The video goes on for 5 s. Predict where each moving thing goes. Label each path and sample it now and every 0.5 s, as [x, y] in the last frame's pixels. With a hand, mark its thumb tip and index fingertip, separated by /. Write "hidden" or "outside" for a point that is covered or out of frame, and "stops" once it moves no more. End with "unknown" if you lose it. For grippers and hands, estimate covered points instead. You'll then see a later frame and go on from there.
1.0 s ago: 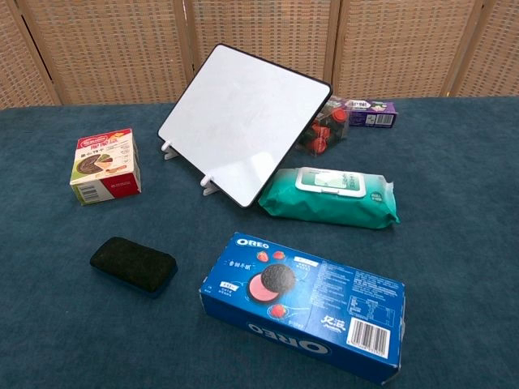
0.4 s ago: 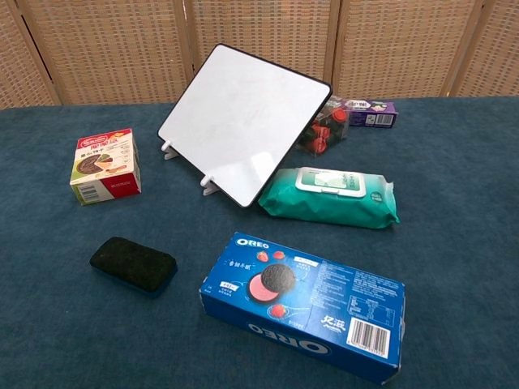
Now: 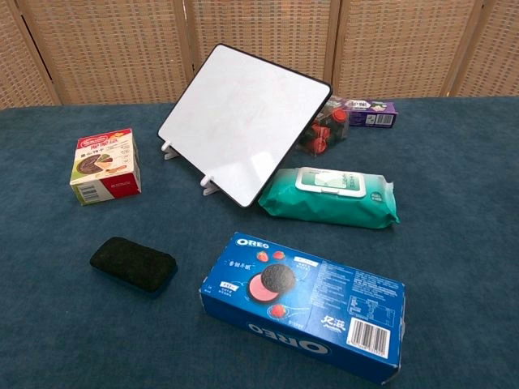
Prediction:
black and blue whiteboard eraser: [134, 267] [134, 267] [134, 267] [134, 267] [134, 267] [134, 267] [134, 267] [134, 266] [138, 254] [143, 210] [160, 154]
five-fingered robot hand: outside outside [7, 237]/[44, 150] [58, 249]/[100, 182] [90, 259]/[130, 206] [107, 274]/[147, 223] [114, 281]/[151, 232] [121, 281]/[153, 242] [128, 268]/[152, 236] [134, 225]/[155, 191] [153, 169]/[171, 135]

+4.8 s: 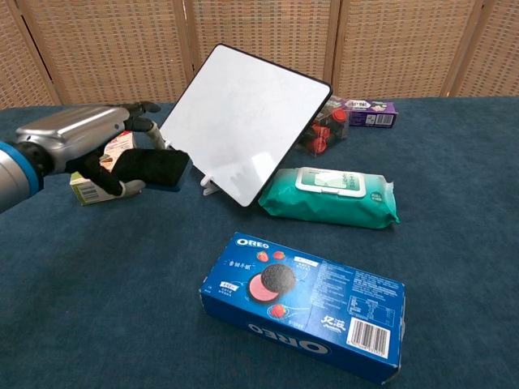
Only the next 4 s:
black and blue whiteboard eraser: [152, 169] [177, 124] [202, 108] [224, 108] [231, 116] [228, 120] stops
five-fingered robot hand: [144, 184]/[162, 151] [172, 138]/[187, 105] [198, 122]/[211, 89] [218, 121]/[232, 90] [223, 127]/[237, 98] [222, 134]/[233, 103] [220, 139]/[235, 98] [216, 136]/[231, 63] [214, 132]/[228, 40]

